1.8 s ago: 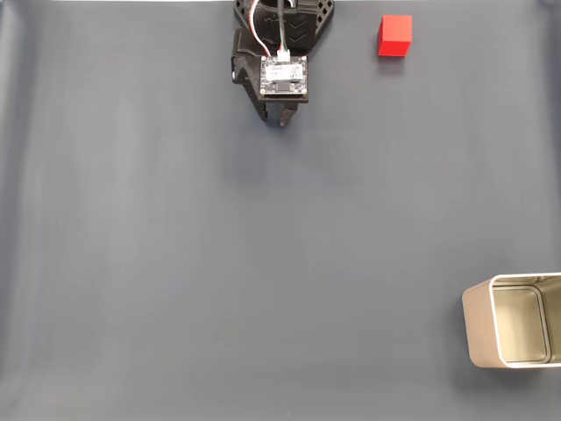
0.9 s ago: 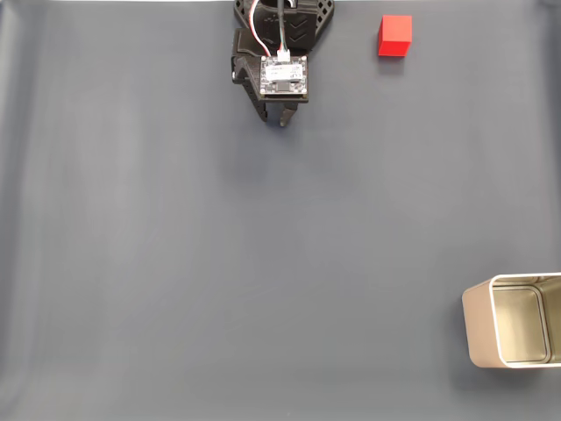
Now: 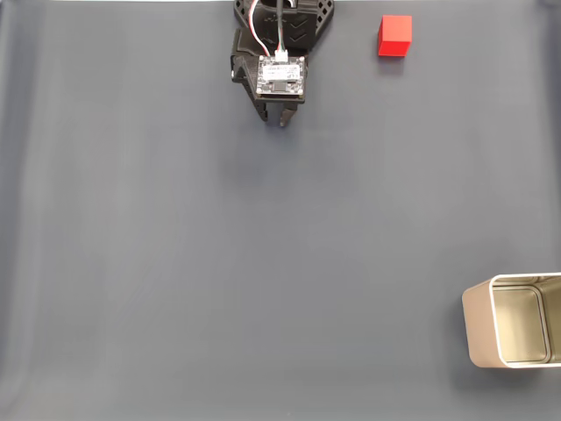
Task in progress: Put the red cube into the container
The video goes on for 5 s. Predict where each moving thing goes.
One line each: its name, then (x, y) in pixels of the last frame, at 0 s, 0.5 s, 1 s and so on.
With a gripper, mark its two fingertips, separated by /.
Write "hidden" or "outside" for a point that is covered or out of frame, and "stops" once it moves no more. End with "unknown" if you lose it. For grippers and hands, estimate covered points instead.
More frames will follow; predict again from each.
gripper: (266, 105)/(273, 106) (262, 137)/(262, 137) (279, 128)/(279, 128) (342, 100)/(343, 99) (404, 75)/(408, 70) (395, 41)/(408, 7) (410, 41)/(428, 0) (396, 39)/outside (386, 43)/outside (386, 44)/outside (382, 46)/outside

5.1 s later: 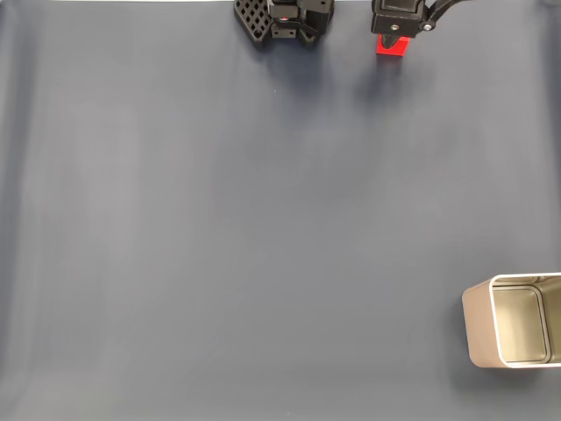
red cube: (394, 36) (394, 39) (415, 62) (466, 132) (525, 208) (542, 275) (537, 303) (533, 305) (537, 309) (540, 312) (525, 315)
gripper: (382, 47)/(394, 3) (386, 49)/(391, 30) (394, 62)/(401, 45) (444, 143)/(458, 128) (498, 227)/(514, 211) (512, 289)/(530, 273) (504, 318)/(524, 304) (499, 318)/(521, 307) (504, 322)/(527, 311) (509, 327)/(539, 314) (512, 329)/outside

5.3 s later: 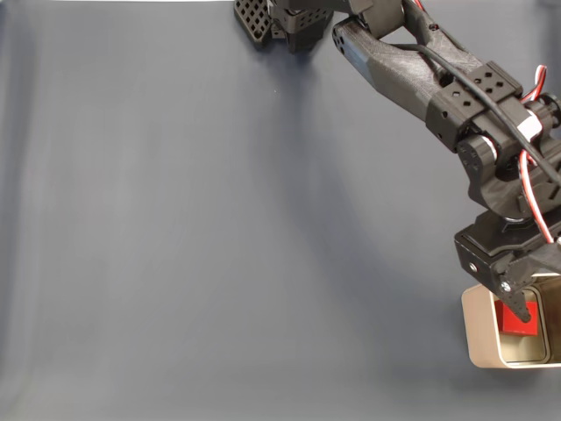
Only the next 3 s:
gripper: (514, 330)/outside (503, 340)/(532, 329) (338, 307)/(339, 307) (256, 186)/(256, 186) (254, 149)/(254, 149) (263, 107)/(263, 107) (264, 104)/(264, 104)

